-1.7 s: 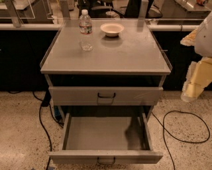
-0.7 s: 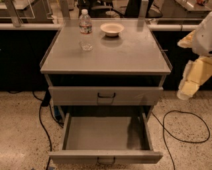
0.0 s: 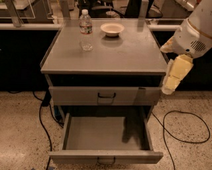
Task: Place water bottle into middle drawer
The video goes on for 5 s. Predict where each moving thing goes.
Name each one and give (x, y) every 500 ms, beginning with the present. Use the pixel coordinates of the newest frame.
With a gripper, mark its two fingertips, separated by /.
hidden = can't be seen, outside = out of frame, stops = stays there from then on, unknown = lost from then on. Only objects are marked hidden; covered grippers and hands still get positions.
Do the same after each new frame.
robot gripper: (166, 92)/(161, 49) (155, 90)/(152, 49) (149, 87)/(148, 47) (146, 83)/(145, 46) (139, 78)/(140, 42) (131, 73)/(135, 37) (128, 70)/(133, 35) (124, 67)/(130, 34) (114, 65)/(122, 34) (105, 62)/(115, 34) (100, 59)/(112, 33)

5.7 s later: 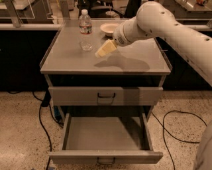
robot gripper: (97, 55)/(109, 31) (94, 53)/(107, 30) (88, 52)/(102, 29) (83, 50)/(97, 28) (79, 48)/(93, 27) (77, 48)/(91, 27) (78, 45)/(88, 31) (81, 42)/(85, 35) (81, 41)/(85, 36) (81, 41)/(85, 36) (83, 39)/(86, 34)

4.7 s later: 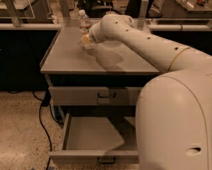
clear plastic water bottle: (86, 30) (88, 27) (91, 23) (96, 19) (102, 14) (109, 9) (117, 4) (129, 1) (143, 0) (145, 0) (147, 0)
robot gripper: (81, 41)/(85, 36) (84, 38)/(88, 33) (87, 34)/(91, 29) (92, 32)/(96, 26) (98, 29)/(102, 23) (105, 26)/(109, 19) (114, 22)/(118, 15) (124, 15)/(128, 9) (139, 6)/(143, 0) (141, 6)/(145, 0) (143, 6)/(147, 0)

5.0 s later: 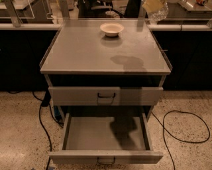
clear plastic water bottle: (147, 0) (159, 0) (173, 0) (177, 15) (175, 37) (173, 46) (173, 55) (166, 79) (156, 97) (151, 107) (149, 112)
robot gripper: (143, 6)/(147, 0) (154, 10)/(157, 3) (167, 16)/(170, 8) (168, 35)/(172, 26) (168, 58)/(171, 48) (166, 66)/(169, 57) (166, 75)/(169, 66) (159, 95)/(163, 86) (151, 112)/(154, 103) (146, 120)/(149, 112) (145, 124)/(148, 116)

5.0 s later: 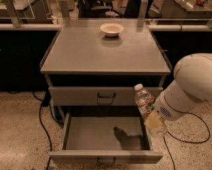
clear plastic water bottle: (149, 112) (141, 123) (131, 134) (131, 133) (129, 133) (124, 133) (119, 131) (117, 126) hidden hidden hidden
robot gripper: (145, 124)/(148, 116) (137, 135)/(141, 127) (127, 144)/(131, 137) (127, 143)/(131, 136) (124, 143)/(128, 136) (120, 142)/(124, 136) (115, 139)/(119, 133) (114, 133)/(118, 128) (112, 130)/(116, 125) (111, 130)/(115, 125) (111, 132)/(115, 127)

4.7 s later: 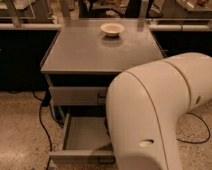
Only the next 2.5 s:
clear plastic water bottle: hidden (114, 126) (114, 126) (114, 126) (116, 127) (118, 128)
robot gripper: (111, 130)/(116, 126) (111, 132)/(115, 127) (110, 133)/(115, 128) (110, 133)/(115, 128) (108, 135)/(116, 125) (105, 138)/(117, 122)

